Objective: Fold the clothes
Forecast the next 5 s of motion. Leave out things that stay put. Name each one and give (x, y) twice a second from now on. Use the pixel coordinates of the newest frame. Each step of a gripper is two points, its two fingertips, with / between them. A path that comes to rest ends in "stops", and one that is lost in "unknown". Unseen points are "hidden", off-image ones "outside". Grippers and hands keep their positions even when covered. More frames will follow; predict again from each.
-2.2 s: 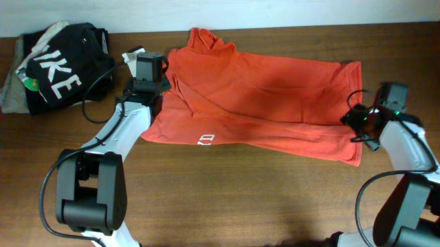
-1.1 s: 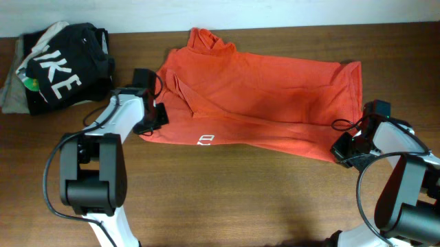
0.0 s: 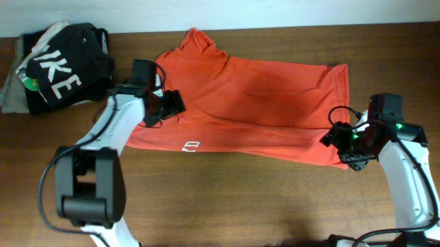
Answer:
red T-shirt with white lettering: (241, 108) (241, 108) (241, 108) (241, 108) (241, 108) (241, 108) (241, 108) (241, 108) (239, 108) (235, 112) (239, 118)
robot's left gripper: (156, 116)/(179, 105) (177, 118)/(183, 114) (183, 95)/(183, 95) (169, 90)/(195, 80) (172, 104)/(192, 95) (179, 82)/(186, 79) (166, 94)/(167, 94) (170, 128)/(170, 128) (160, 139)/(160, 139) (151, 151)/(151, 151) (130, 150)/(130, 150)
robot's right gripper: (322, 140)/(340, 156) (321, 139)/(339, 154) (321, 139)/(339, 154) (320, 141)/(339, 155) (321, 142)/(339, 156) (321, 141)/(339, 156) (328, 146)/(329, 147) (320, 155)/(321, 155) (319, 158)/(319, 158) (319, 159)/(319, 159) (342, 177)/(342, 177)

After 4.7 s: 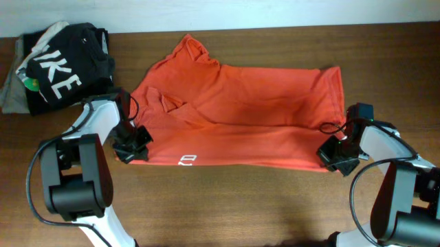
red T-shirt with white lettering: (234, 115) (242, 120) stops
robot's left gripper: (147, 160)/(147, 160) (119, 131)/(124, 128) (163, 49)/(191, 43) (183, 43)/(207, 40) (187, 56)/(209, 52) (192, 54)/(208, 52) (201, 53)/(201, 53) (201, 56)/(201, 56) (201, 58)/(201, 58) (201, 60)/(201, 60) (202, 49)/(202, 49)
robot's right gripper: (323, 166)/(323, 166) (352, 162)/(353, 163) (331, 134)/(355, 159) (331, 133)/(356, 157) (331, 134)/(356, 157) (331, 133)/(356, 157) (346, 93)/(372, 112) (335, 66)/(356, 78) (327, 73)/(345, 82) (333, 76)/(341, 80) (344, 80)/(344, 80)

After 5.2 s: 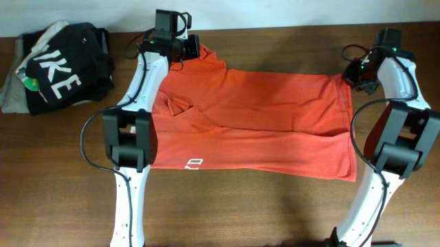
red T-shirt with white lettering: (242, 120) (242, 120) (242, 121) (241, 124) (241, 126) (239, 130) (237, 135) (234, 139) stops
robot's left gripper: (199, 47)/(199, 47) (193, 47)/(193, 47) (193, 47)/(193, 47) (193, 47)/(193, 47) (166, 65)/(166, 65) (145, 105)/(145, 105) (135, 115)/(135, 115) (145, 153)/(145, 153) (136, 133)/(148, 129) (135, 112)/(167, 103) (135, 109)/(168, 101)
robot's right gripper: (347, 82)/(347, 82) (340, 65)/(354, 74) (335, 71)/(349, 79) (338, 80)/(339, 80) (357, 81)/(357, 81) (354, 100)/(354, 101) (358, 124)/(358, 124) (339, 140)/(358, 151) (326, 123)/(353, 142) (324, 96)/(346, 117) (332, 98)/(356, 118)

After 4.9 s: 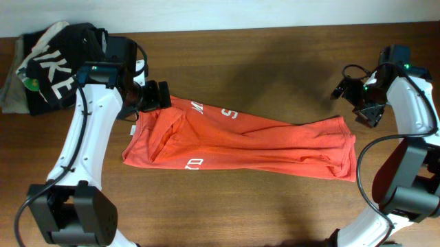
robot's left gripper: (135, 111)/(167, 102) (135, 105)/(168, 98) (145, 100)/(178, 100) (158, 117)/(189, 114) (158, 117)/(188, 114) (162, 118)/(172, 117) (142, 127)/(142, 127) (141, 126)/(153, 125) (164, 125)/(164, 125) (143, 144)/(148, 143) (129, 118)/(162, 111)

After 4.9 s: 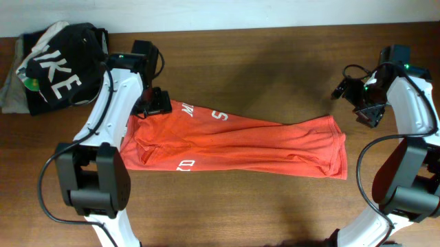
red T-shirt with white lettering: (226, 143) (226, 143) (226, 143) (226, 143) (221, 142) (230, 141) (223, 139) (217, 139) stops
robot's right gripper: (332, 98)/(356, 118) (320, 83)/(339, 106) (315, 104)/(345, 114) (329, 132)/(354, 145) (305, 147)/(315, 153) (337, 150)/(337, 150) (277, 130)/(278, 130) (237, 141)/(260, 142) (257, 145)/(274, 147) (232, 152)/(245, 153) (216, 140)/(238, 141)

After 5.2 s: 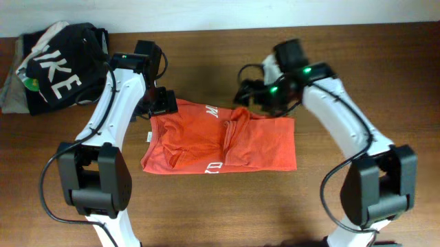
robot's left gripper: (137, 120)/(169, 113) (137, 119)/(169, 112) (137, 116)/(169, 109) (129, 113)/(161, 106) (110, 118)/(140, 105) (118, 124)/(143, 112) (127, 138)/(151, 126) (131, 138)/(153, 126) (133, 139)/(155, 127) (143, 138)/(162, 124) (155, 134)/(175, 123)
robot's right gripper: (235, 101)/(262, 108) (312, 84)/(339, 100) (330, 85)/(357, 103) stops

